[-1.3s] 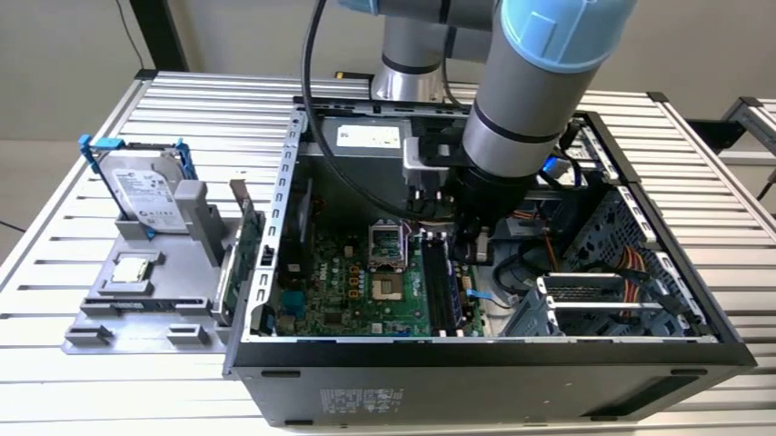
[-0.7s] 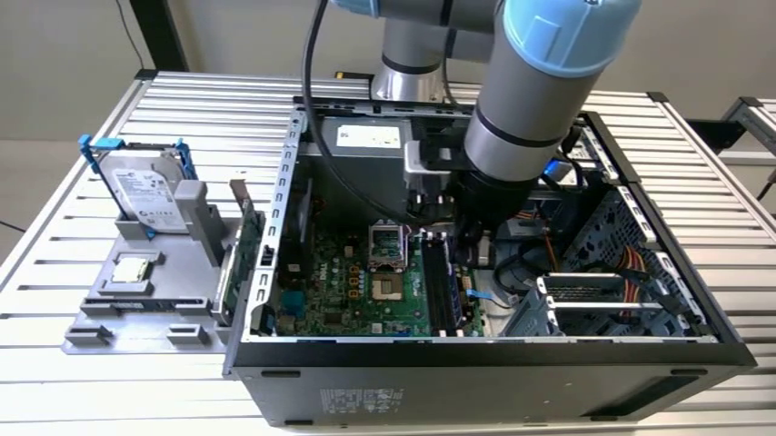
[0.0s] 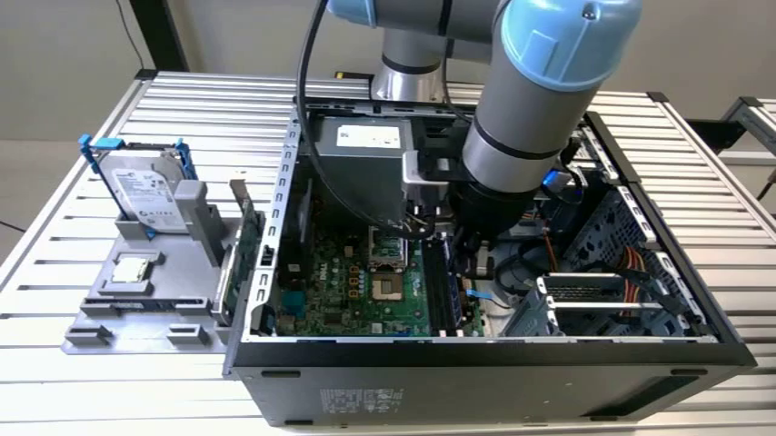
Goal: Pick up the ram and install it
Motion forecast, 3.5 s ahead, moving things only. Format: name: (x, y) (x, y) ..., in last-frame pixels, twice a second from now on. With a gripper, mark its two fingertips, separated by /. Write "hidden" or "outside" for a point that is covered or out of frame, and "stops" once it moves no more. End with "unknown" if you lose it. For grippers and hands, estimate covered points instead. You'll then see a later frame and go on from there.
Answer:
gripper: (456, 268)/(456, 268) (455, 269)/(455, 269) (454, 273)/(454, 273) (453, 275)/(453, 275) (456, 266)/(456, 266) (460, 256)/(460, 256) (464, 246)/(464, 246) (466, 241)/(466, 241)

